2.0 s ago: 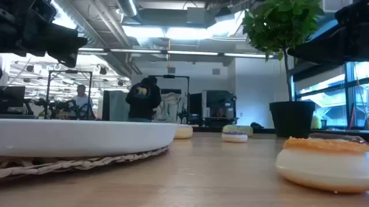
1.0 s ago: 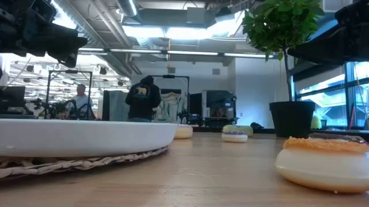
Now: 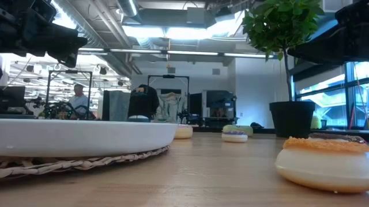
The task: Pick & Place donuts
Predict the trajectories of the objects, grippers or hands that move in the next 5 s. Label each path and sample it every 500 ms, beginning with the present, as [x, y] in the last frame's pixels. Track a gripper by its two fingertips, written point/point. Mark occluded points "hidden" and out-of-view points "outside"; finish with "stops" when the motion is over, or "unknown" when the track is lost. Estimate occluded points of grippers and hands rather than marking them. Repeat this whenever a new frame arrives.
robot's left gripper: [86, 41]/[77, 35] [86, 41]/[77, 35] [86, 41]/[77, 35] [86, 41]/[77, 35] [86, 41]/[77, 35] [86, 41]/[77, 35] [87, 41]/[78, 35] [88, 31]/[80, 22] [94, 20]/[90, 13] [98, 32]/[97, 24] [97, 40]/[98, 27]
robot's right gripper: [295, 49]/[288, 52] [295, 49]/[288, 52] [295, 49]/[288, 52] [295, 49]/[288, 52] [295, 48]/[288, 52] [295, 46]/[288, 53] [295, 44]/[288, 53] [295, 40]/[288, 50] [295, 41]/[288, 50] [295, 41]/[288, 50] [290, 47]/[288, 55]

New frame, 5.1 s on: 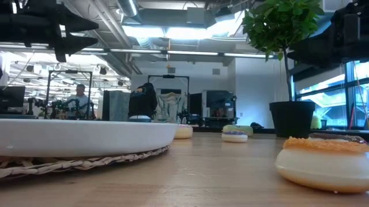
robot's left gripper: [98, 40]/[99, 27] [120, 60]/[127, 55] [127, 102]/[136, 104] [117, 120]/[126, 122] [117, 125]/[124, 127] [116, 123]/[118, 124] [96, 92]/[98, 92] [20, 85]/[21, 85] outside outside outside

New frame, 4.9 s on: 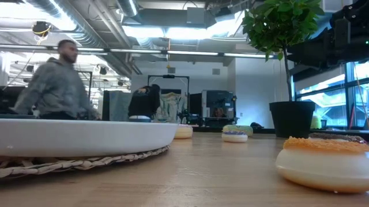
robot's left gripper: outside outside outside outside outside outside outside outside outside [90, 84]/[95, 82] [171, 79]/[174, 76]

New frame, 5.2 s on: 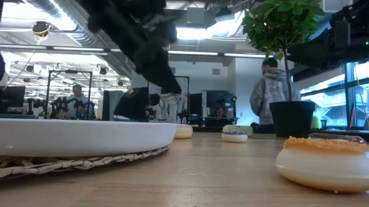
pink frosted donut: [180, 132] [180, 132] [180, 132] [172, 121] [115, 88] [35, 83] [3, 87] hidden hidden hidden hidden
robot's left gripper: [178, 94]/[180, 94] [177, 134]/[180, 136] [178, 133]/[181, 135] [177, 123]/[179, 123] [121, 85]/[122, 83] [42, 78]/[42, 75] outside outside outside outside outside

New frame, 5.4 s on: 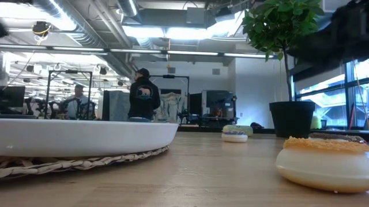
small blue sprinkled donut: [235, 137] [235, 137] [235, 137] [235, 137] [235, 137] [235, 137] [235, 137] [232, 129] [198, 92] [181, 73] [180, 72]
robot's left gripper: outside [99, 49]/[101, 44] [131, 60]/[133, 61] [152, 42]/[148, 33] [154, 45]/[152, 45] [154, 45]/[152, 45] [154, 45]/[151, 45] [153, 45]/[150, 41] [161, 67]/[166, 59] [170, 75]/[175, 67] [173, 69]/[175, 67]
robot's right gripper: [291, 42]/[286, 51] [286, 43]/[280, 51] [259, 72]/[260, 78] [224, 91]/[228, 91] [229, 123]/[233, 119] [232, 127]/[234, 125] [234, 140]/[236, 137] [231, 127]/[231, 127] [188, 82]/[188, 82] [181, 72]/[181, 72] [181, 71]/[181, 71]

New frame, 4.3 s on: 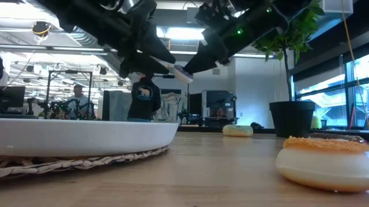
small blue sprinkled donut: [182, 74] [180, 72] [180, 71] [152, 78] [114, 96] [107, 105] [102, 118] [97, 119] hidden hidden hidden
robot's left gripper: [169, 72]/[175, 63] [172, 71]/[176, 66] [174, 68]/[175, 67] [152, 74]/[152, 73] [98, 89]/[98, 88] [98, 93]/[98, 93] [94, 113]/[94, 112] [83, 114]/[82, 110] [74, 118]/[73, 109] [118, 79]/[118, 70] [138, 72]/[139, 66]
robot's right gripper: [182, 73]/[182, 73] [181, 71]/[181, 71] [179, 70]/[180, 70] [209, 51]/[209, 54] [211, 57]/[212, 60] [211, 68]/[212, 70] [211, 68]/[212, 70] [211, 68]/[212, 70] [211, 68]/[212, 70] [228, 86]/[229, 84] [230, 100]/[235, 98]

